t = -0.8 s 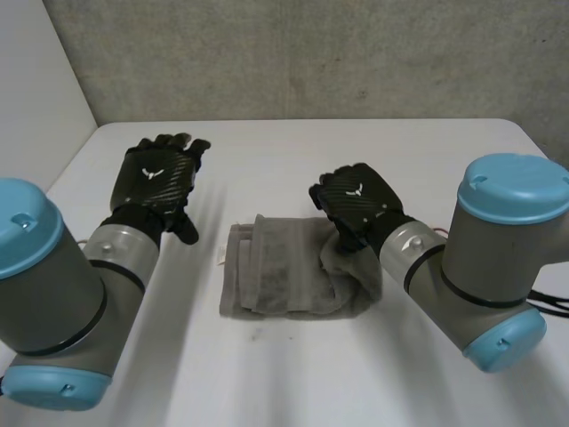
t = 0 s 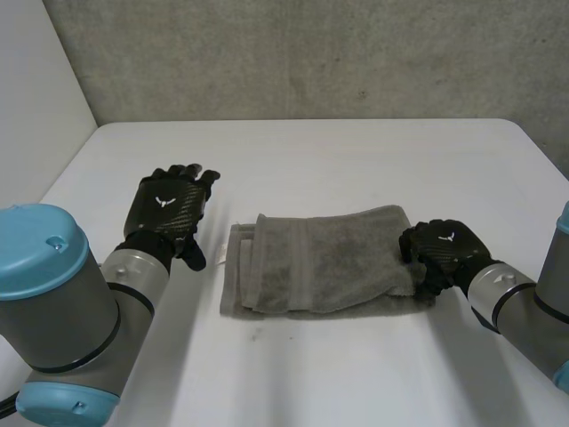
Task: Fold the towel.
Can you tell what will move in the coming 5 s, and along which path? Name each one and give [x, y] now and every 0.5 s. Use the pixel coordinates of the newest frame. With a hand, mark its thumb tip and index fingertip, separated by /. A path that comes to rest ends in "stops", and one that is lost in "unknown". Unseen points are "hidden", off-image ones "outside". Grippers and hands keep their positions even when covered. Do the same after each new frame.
gray towel: [324, 264] [307, 263] [287, 266] [288, 267] [289, 267] [290, 268] [291, 266] hidden hidden hidden hidden
left robot hand: [199, 266]/[217, 175] [195, 269]/[212, 177] [184, 238]/[196, 144] [163, 204]/[173, 99] [143, 171]/[150, 53] [122, 137]/[127, 8] [135, 145]/[146, 15] [135, 149]/[146, 22] [130, 148]/[139, 22] [124, 146]/[130, 20] [120, 136]/[121, 7]
right robot hand: [420, 296]/[406, 258] [386, 249]/[380, 206] [278, 287]/[244, 229] [345, 240]/[320, 169] [412, 192]/[396, 110] [478, 145]/[471, 51] [481, 134]/[477, 30] [485, 133]/[483, 27] [486, 134]/[484, 28] [486, 135]/[484, 28] [487, 130]/[485, 20]

